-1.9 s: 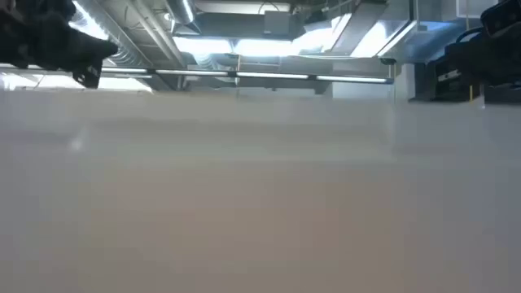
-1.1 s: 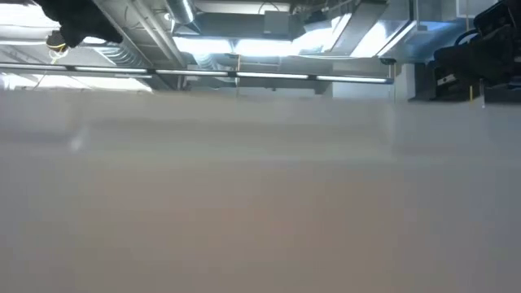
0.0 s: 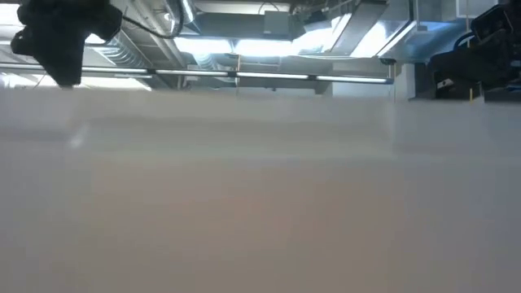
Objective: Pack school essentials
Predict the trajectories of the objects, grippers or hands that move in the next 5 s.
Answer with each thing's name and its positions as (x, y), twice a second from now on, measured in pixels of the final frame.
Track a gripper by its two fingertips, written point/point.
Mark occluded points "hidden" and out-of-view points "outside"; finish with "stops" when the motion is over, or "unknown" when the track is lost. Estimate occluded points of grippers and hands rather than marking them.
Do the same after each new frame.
robot's left gripper: (68, 91)/(75, 86) (56, 112)/(64, 109) (45, 144)/(52, 144) (41, 171)/(47, 174) (44, 188)/(49, 194) (43, 200)/(49, 205) (46, 203)/(47, 204) (54, 192)/(54, 193) (80, 133)/(80, 133) (99, 71)/(97, 71) (91, 79)/(88, 78)
robot's right gripper: (428, 59)/(426, 60) (423, 46)/(423, 46) (409, 33)/(408, 34) (406, 33)/(405, 34) (407, 25)/(406, 26) (401, 25)/(400, 26) (396, 24)/(396, 25) (399, 28)/(399, 29) (406, 26)/(406, 27) (407, 27)/(406, 28) (438, 3)/(436, 4)

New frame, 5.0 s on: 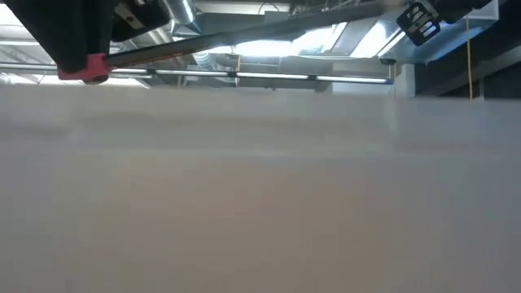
red-handled scissors: (213, 42) (200, 33) (256, 69) hidden hidden hidden hidden hidden hidden hidden hidden
robot's left gripper: (91, 79)/(88, 78) (102, 62)/(99, 60) (62, 122)/(57, 120) (80, 206)/(76, 207) (116, 202)/(100, 205) (115, 205)/(88, 207) (153, 101)/(134, 90) (168, 20)/(165, 10) outside (151, 26)/(153, 23) (152, 49)/(154, 47)
robot's right gripper: (438, 3)/(436, 4) (438, 3)/(437, 4) (437, 1)/(435, 3) (435, 0)/(434, 1) (435, 0)/(434, 1) outside/(434, 1) (435, 0)/(434, 1) (422, 16)/(421, 17) (363, 7)/(363, 8) (321, 33)/(321, 33) (303, 111)/(303, 112)

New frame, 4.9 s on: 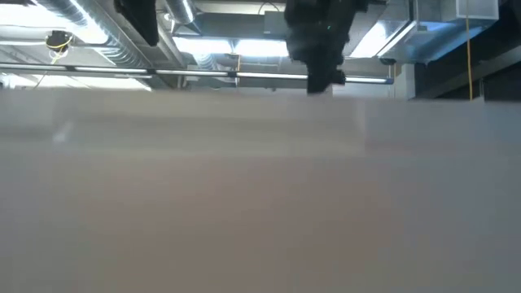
robot's right gripper: (306, 101)/(306, 101) (298, 134)/(298, 134) (294, 138)/(294, 139) (294, 155)/(291, 155) (287, 171)/(285, 169) (286, 182)/(285, 179) (289, 190)/(287, 187) (292, 194)/(291, 191) (293, 194)/(292, 193) (293, 194)/(293, 193) (291, 190)/(291, 189)

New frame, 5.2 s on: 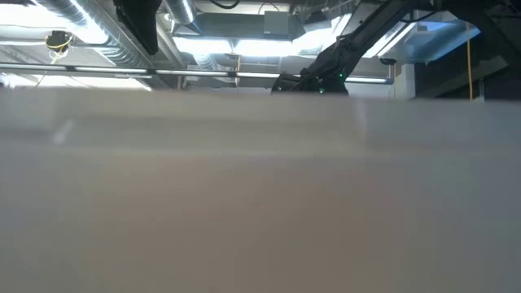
robot's right gripper: (292, 184)/(292, 184) (291, 175)/(291, 174) (293, 187)/(293, 187) (294, 188)/(293, 187) (297, 194)/(296, 192) (298, 197)/(298, 197) (293, 188)/(293, 188) (293, 177)/(293, 177) (292, 177)/(291, 178) (289, 180)/(286, 178) (287, 184)/(284, 183)

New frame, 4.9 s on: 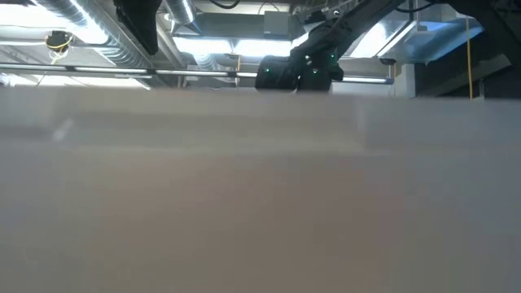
yellow-handled scissors: hidden hidden hidden hidden hidden hidden hidden hidden (275, 88) (288, 37) (289, 39)
robot's left gripper: (152, 53)/(154, 52) (152, 53)/(154, 52) (152, 53)/(154, 52) (152, 53)/(154, 52) (152, 53)/(154, 52) (152, 53)/(154, 52) (148, 44)/(148, 41) (125, 17)/(122, 11) outside outside outside
robot's right gripper: (287, 180)/(285, 179) (289, 198)/(287, 196) (289, 201)/(288, 201) (288, 190)/(288, 190) (292, 185)/(292, 185) (282, 169)/(282, 168) (277, 141)/(276, 142) (284, 118)/(283, 119) (325, 89)/(324, 92) (366, 4)/(362, 13) outside/(377, 9)

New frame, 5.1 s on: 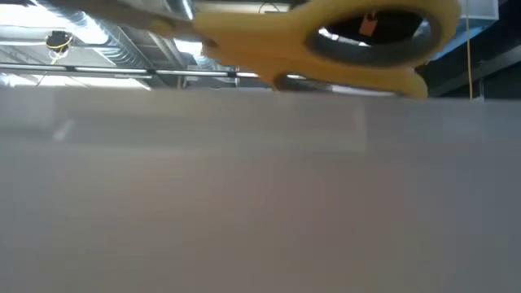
robot's left gripper: outside outside outside outside outside outside outside (153, 26)/(147, 17) (188, 58)/(183, 54) (201, 54)/(193, 48) (204, 59)/(197, 55)
robot's right gripper: (390, 13)/(383, 26) (465, 121)/(452, 130) (467, 202)/(455, 205) (469, 227)/(448, 229) (490, 226)/(434, 230) (407, 144)/(378, 171) outside/(332, 24) (313, 42)/(317, 50) (285, 79)/(289, 82) (291, 85)/(294, 87) (288, 83)/(292, 86)

